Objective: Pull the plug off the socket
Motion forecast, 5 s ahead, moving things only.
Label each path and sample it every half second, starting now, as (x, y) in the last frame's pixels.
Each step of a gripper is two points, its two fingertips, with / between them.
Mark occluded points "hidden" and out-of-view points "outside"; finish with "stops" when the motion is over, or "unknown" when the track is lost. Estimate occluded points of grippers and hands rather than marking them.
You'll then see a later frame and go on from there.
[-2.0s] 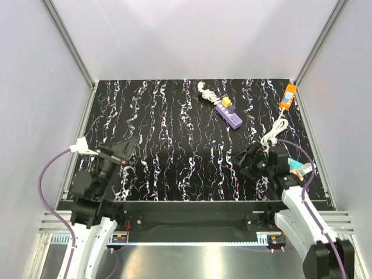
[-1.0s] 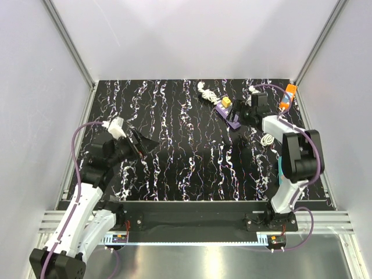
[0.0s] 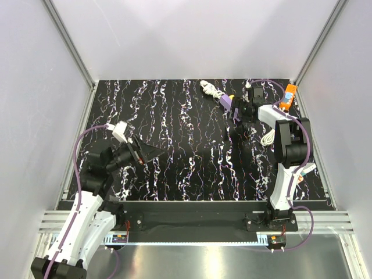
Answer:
purple power strip: (231, 108) (232, 108) (231, 108) (227, 110) (221, 115) (214, 137) (212, 151) (218, 150) stops
yellow cube plug: (233, 99) (233, 99) (233, 99) hidden hidden (220, 125) (216, 138) (222, 139) (224, 139) (224, 139) hidden
dark gray plug: hidden (238, 105) (238, 105) hidden hidden (222, 133) (219, 146) (225, 147) (227, 147) hidden hidden
robot's left gripper: (154, 152)/(163, 150) (154, 153)/(164, 151) (155, 154)/(164, 152) (155, 156)/(164, 153) (155, 158)/(164, 155) (150, 161)/(161, 158) (146, 163)/(157, 160) (142, 166)/(154, 164) (144, 164)/(157, 159) (193, 159)/(211, 159) (215, 157)/(232, 156)
robot's right gripper: (229, 118)/(243, 121) (238, 110)/(250, 116) (233, 106)/(246, 110) (226, 115)/(236, 115) (224, 121)/(229, 119) (221, 149)/(224, 145) (214, 167)/(220, 159) (209, 174)/(219, 163) (211, 160)/(231, 156) (245, 135)/(263, 143) (245, 134)/(262, 142)

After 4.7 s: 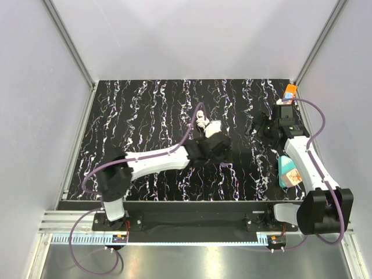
purple power strip: (220, 149) (220, 149) (220, 149) (220, 149) (218, 149) (217, 148) (214, 148) (212, 147) (216, 145) stops
robot's left gripper: (213, 156)/(230, 156) (216, 158)/(234, 157) (217, 159)/(232, 158) (218, 158)/(230, 157) (218, 159)/(226, 158) (215, 160)/(222, 159) (212, 159)/(218, 159) (208, 156)/(213, 156) (210, 153)/(214, 153) stops
robot's right gripper: (245, 133)/(262, 142) (246, 132)/(262, 140) (246, 133)/(263, 140) (246, 134)/(263, 141) (240, 136)/(256, 142) (233, 141)/(248, 147) (225, 145)/(237, 150) (220, 137)/(233, 142) (222, 141)/(235, 147) (221, 141)/(232, 147) (220, 142)/(227, 147)

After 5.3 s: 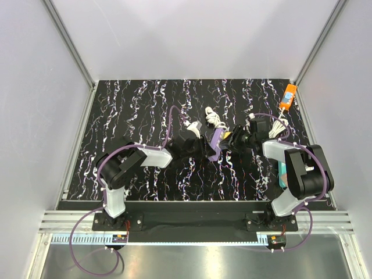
dark gray plug: (224, 145) (226, 144) (227, 147) (227, 164) (220, 194) (218, 193) (220, 192) stops
robot's right gripper: (221, 143)/(226, 147) (222, 144)/(225, 147) (225, 146)/(229, 148) (229, 159)/(233, 161) (218, 195)/(222, 196) (216, 193)/(220, 194) (211, 187)/(224, 192) (219, 160)/(236, 166) (228, 134)/(240, 141) (222, 126)/(231, 133) (222, 128)/(228, 134)

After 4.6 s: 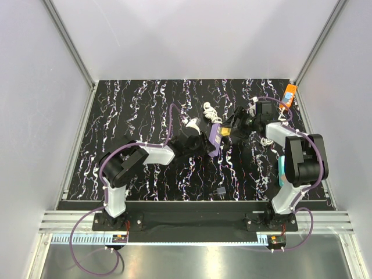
purple power strip: (214, 139) (214, 139) (214, 139) (214, 139) (213, 139) (213, 138) (213, 138) (213, 138) (213, 138) (213, 138) (214, 130)
yellow cube plug: (226, 131) (225, 131) (225, 131) (227, 131) (232, 128) (229, 154) (224, 177) stops
robot's left gripper: (209, 149)/(214, 148) (209, 149)/(214, 148) (209, 149)/(214, 148) (209, 149)/(214, 148) (208, 149)/(212, 147) (208, 149)/(212, 147) (208, 149)/(212, 147) (207, 149)/(212, 147) (207, 149)/(212, 147) (207, 149)/(212, 148) (209, 138)/(215, 137)
robot's right gripper: (222, 126)/(231, 133) (222, 128)/(227, 132) (222, 129)/(226, 132) (223, 130)/(226, 132) (233, 125)/(235, 128) (228, 151)/(231, 154) (222, 176)/(225, 179) (220, 177)/(224, 179) (217, 175)/(223, 179) (218, 166)/(232, 173) (227, 157)/(243, 164)

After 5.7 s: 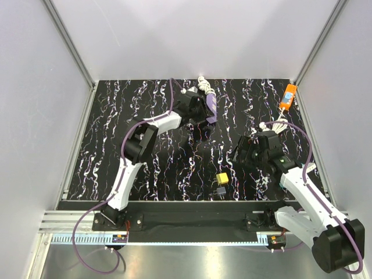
orange power strip: (288, 97) (288, 97) (288, 97) (288, 97) (288, 97) (279, 104) (272, 109) (272, 109) (271, 109) (270, 111) (263, 118)
light blue plug: (288, 97) (288, 97) (288, 97) hidden hidden (276, 106) hidden (271, 109) (271, 109) (269, 110) (262, 118)
robot's left gripper: (207, 118)/(213, 115) (195, 118)/(209, 114) (198, 153)/(213, 157) (188, 167)/(200, 171) (190, 166)/(201, 171) (198, 161)/(209, 166) (203, 159)/(214, 163) (209, 123)/(221, 125) (214, 135)/(224, 137) (216, 140)/(226, 142) (222, 130)/(233, 133)
robot's right gripper: (230, 157)/(246, 162) (230, 156)/(247, 162) (241, 148)/(259, 156) (265, 123)/(279, 135) (267, 127)/(276, 134) (265, 135)/(266, 136) (257, 124)/(274, 133) (257, 111)/(272, 119) (273, 88)/(287, 98) (267, 100)/(279, 107) (260, 111)/(268, 116)

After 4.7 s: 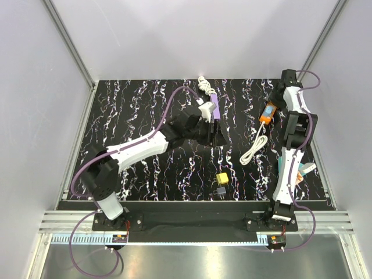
orange power strip: (269, 112) (260, 118) (255, 119) (255, 119) (253, 119) (252, 121) (253, 121) (250, 121) stops
light blue plug: (268, 111) (259, 118) (255, 119) (255, 119) (253, 119) (252, 121) (253, 121) (250, 120) (250, 120) (249, 120) (256, 122)
robot's left gripper: (216, 141)/(226, 143) (232, 116)/(241, 120) (238, 116)/(250, 120) (243, 119)/(256, 123) (243, 119)/(256, 122) (247, 120)/(255, 122) (248, 120)/(255, 122) (245, 120)/(251, 121) (244, 119)/(250, 120) (243, 119)/(249, 119) (250, 106)/(253, 106)
robot's right gripper: (267, 104)/(275, 109) (254, 111)/(262, 115) (253, 111)/(261, 115) (251, 110)/(259, 115) (250, 111)/(258, 115) (249, 113)/(257, 117) (250, 113)/(258, 116) (246, 114)/(255, 116) stops

